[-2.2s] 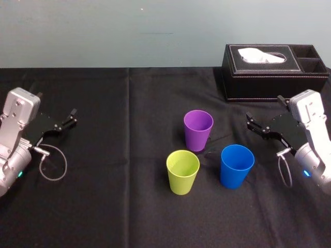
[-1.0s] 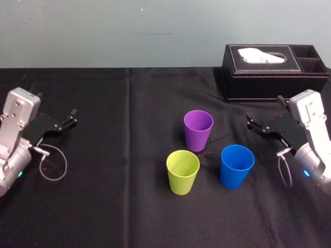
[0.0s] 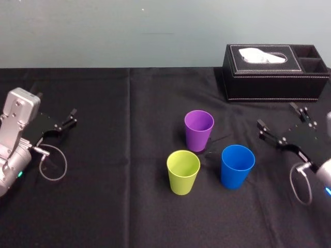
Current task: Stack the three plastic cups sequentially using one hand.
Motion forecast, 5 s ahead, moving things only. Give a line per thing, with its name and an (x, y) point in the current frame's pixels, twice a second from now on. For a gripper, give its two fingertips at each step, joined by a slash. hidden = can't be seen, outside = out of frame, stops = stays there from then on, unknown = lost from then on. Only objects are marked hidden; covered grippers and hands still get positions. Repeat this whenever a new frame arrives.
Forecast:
blue plastic cup: (236, 166) (236, 166) (236, 166) (236, 166) (236, 166) (236, 166) (236, 165) (236, 165) (237, 151) (238, 135) (224, 114)
robot's right gripper: (260, 119)/(289, 105) (265, 154)/(291, 136) (251, 180)/(275, 159) (238, 177)/(261, 156) (224, 174)/(246, 152) (219, 172)/(240, 151) (222, 169)/(238, 153) (223, 168)/(238, 153) (228, 161)/(245, 146) (223, 136)/(241, 121) (209, 112)/(226, 98)

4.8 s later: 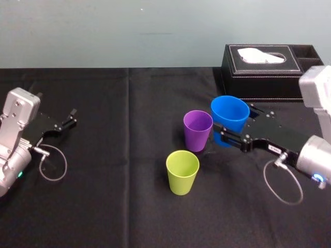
blue plastic cup: (229, 120) (216, 106) (203, 103) (199, 105) (199, 112) (199, 118) (199, 125) stops
robot's right gripper: (214, 121)/(232, 105) (202, 107)/(219, 94) (190, 104)/(206, 91) (187, 106)/(203, 93) (187, 111)/(202, 98) (188, 112)/(203, 100) (186, 115)/(206, 98) (185, 115)/(207, 97) (196, 119)/(218, 100) (208, 165)/(226, 141) (202, 192)/(217, 165)

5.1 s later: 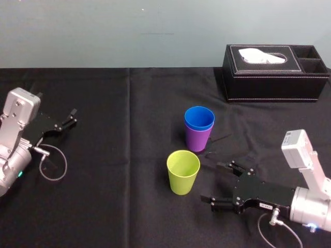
lime green plastic cup: (183, 172) (183, 172) (183, 172) (182, 171) (182, 169) (183, 169) (183, 168) (193, 153) (205, 134) (205, 122) (204, 110)
robot's right gripper: (200, 193)/(215, 166) (190, 188)/(205, 161) (182, 184)/(197, 159) (171, 178)/(186, 153) (169, 177)/(185, 152) (171, 174)/(183, 154) (171, 173)/(182, 155) (175, 164)/(187, 145) (192, 138)/(207, 121) (198, 114)/(214, 98) (196, 103)/(212, 88)

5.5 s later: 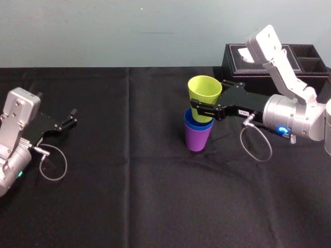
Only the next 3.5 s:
lime green plastic cup: (204, 98) (201, 102) (200, 107) (200, 113) (199, 118) (199, 122) stops
robot's right gripper: (192, 100)/(208, 85) (189, 104)/(204, 90) (188, 109)/(203, 95) (186, 111)/(207, 93) (187, 111)/(207, 92) (195, 99)/(218, 80) (242, 90)/(270, 77) (254, 102)/(282, 91)

